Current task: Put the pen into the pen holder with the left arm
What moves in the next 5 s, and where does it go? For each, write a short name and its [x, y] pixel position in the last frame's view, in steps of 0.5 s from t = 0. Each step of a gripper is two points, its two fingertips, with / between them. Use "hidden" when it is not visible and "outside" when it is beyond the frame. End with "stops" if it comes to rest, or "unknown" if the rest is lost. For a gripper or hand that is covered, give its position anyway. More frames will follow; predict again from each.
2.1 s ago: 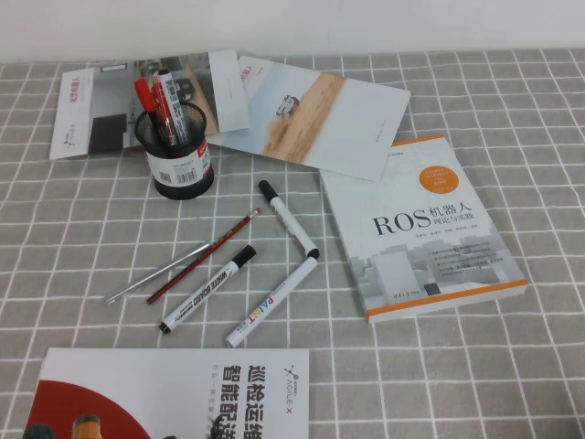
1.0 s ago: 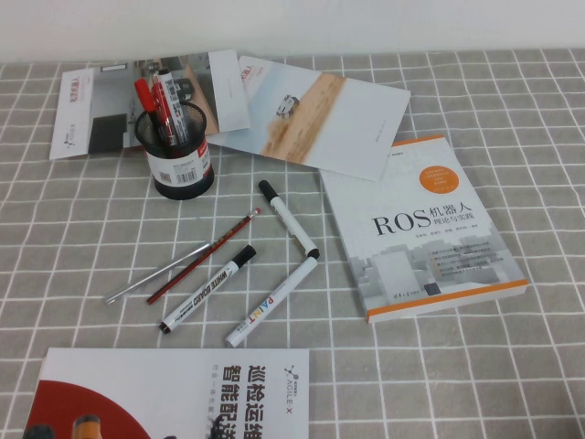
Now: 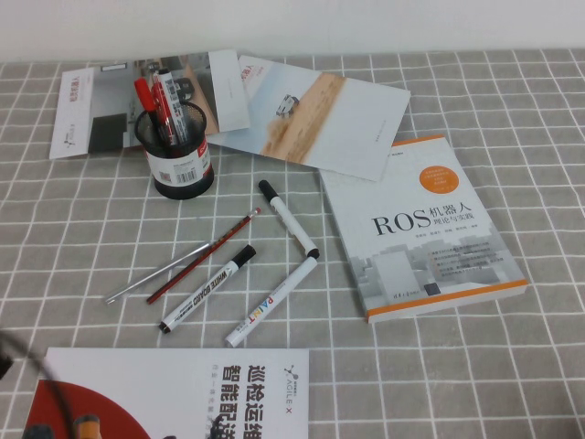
robot's left gripper: outside [65, 266]/[65, 266] [130, 261]/[131, 261] [141, 250]/[152, 264] [144, 245]/[157, 263] [141, 236]/[154, 255] [153, 223]/[168, 239] [162, 242]/[174, 254] [160, 260]/[172, 272] [157, 261]/[168, 273] [158, 266]/[164, 273]

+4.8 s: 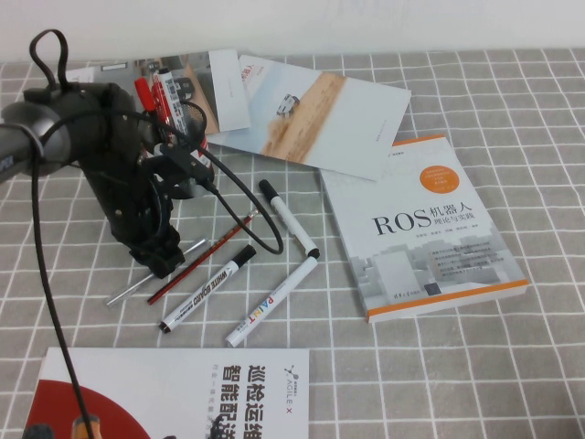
silver pen: [156, 272] [154, 272] [166, 230] [160, 180] [135, 96] [166, 66] [178, 85] hidden hidden hidden [158, 143]
robot's left gripper: [158, 266]/[165, 275] [158, 271]/[161, 274] [172, 225]/[175, 228] [160, 171]/[164, 174] [120, 91]/[125, 93] [168, 58]/[173, 59] [176, 76]/[180, 77] [171, 81]/[185, 84] [163, 89]/[184, 93] [16, 191]/[16, 191] [11, 289]/[11, 290]

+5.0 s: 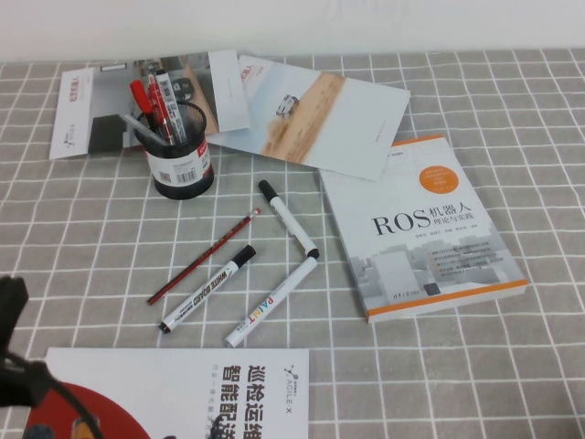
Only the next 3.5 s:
robot's left gripper: [11, 289]/[11, 290] outside outside outside stops

